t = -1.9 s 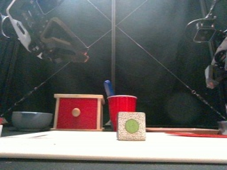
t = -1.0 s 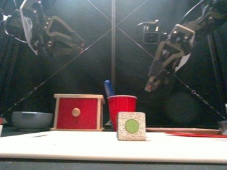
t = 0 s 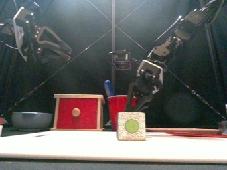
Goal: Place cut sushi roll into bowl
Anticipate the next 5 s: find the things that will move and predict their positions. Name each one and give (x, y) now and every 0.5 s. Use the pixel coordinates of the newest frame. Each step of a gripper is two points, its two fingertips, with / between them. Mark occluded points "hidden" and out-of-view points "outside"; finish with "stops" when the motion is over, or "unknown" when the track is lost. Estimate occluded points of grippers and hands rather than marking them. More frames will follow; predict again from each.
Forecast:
sushi piece with red centre: hidden hidden (61, 79) (41, 87) (38, 96) hidden hidden hidden hidden hidden hidden
left gripper: (71, 53)/(69, 59) (67, 38)/(67, 46) (59, 26)/(61, 35) (51, 20)/(56, 31) (50, 16)/(56, 27) (49, 20)/(55, 31) (47, 32)/(52, 42) (47, 37)/(52, 46) (47, 39)/(52, 48) (47, 42)/(51, 51) (47, 45)/(51, 54)
right gripper: (126, 120)/(127, 118) (93, 95)/(96, 96) (61, 76)/(65, 80) (42, 83)/(46, 87) (38, 94)/(44, 97) (44, 97)/(52, 97) (66, 85)/(61, 81) (96, 91)/(91, 85) (118, 105)/(115, 99) (124, 113)/(122, 108) (127, 119)/(125, 114)

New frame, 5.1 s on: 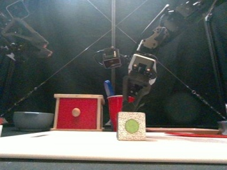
dark green sushi piece: hidden hidden (108, 113) (74, 88) (50, 84) hidden hidden hidden hidden hidden hidden
left gripper: (46, 45)/(51, 54) (46, 47)/(50, 56) (47, 44)/(51, 53) (48, 30)/(54, 39) (47, 26)/(53, 35) (47, 26)/(53, 36) (47, 26)/(53, 36) (48, 27)/(54, 36) (48, 27)/(54, 37) (48, 29)/(54, 39) (48, 31)/(54, 40)
right gripper: (128, 121)/(126, 116) (131, 126)/(130, 123) (118, 120)/(118, 118) (70, 88)/(75, 88) (44, 86)/(51, 88) (38, 95)/(52, 99) (66, 101)/(75, 103) (94, 108)/(99, 107) (118, 114)/(119, 110) (121, 116)/(122, 113) (124, 119)/(124, 115)

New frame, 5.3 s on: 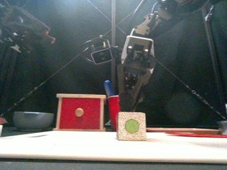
sushi piece with red centre: hidden (122, 121) (56, 86) hidden hidden hidden hidden hidden hidden hidden hidden
sushi piece with green centre: (131, 126) (132, 126) (132, 126) (132, 126) (132, 126) (132, 126) (132, 126) (132, 126) (132, 126) (113, 116) (72, 96)
right gripper: (126, 120)/(126, 116) (120, 118)/(121, 116) (53, 85)/(58, 87) (50, 91)/(58, 93) (47, 97)/(57, 99) (67, 102)/(75, 102) (93, 106)/(97, 104) (118, 110)/(119, 106) (122, 120)/(124, 116) (104, 114)/(107, 112) (66, 93)/(71, 95)

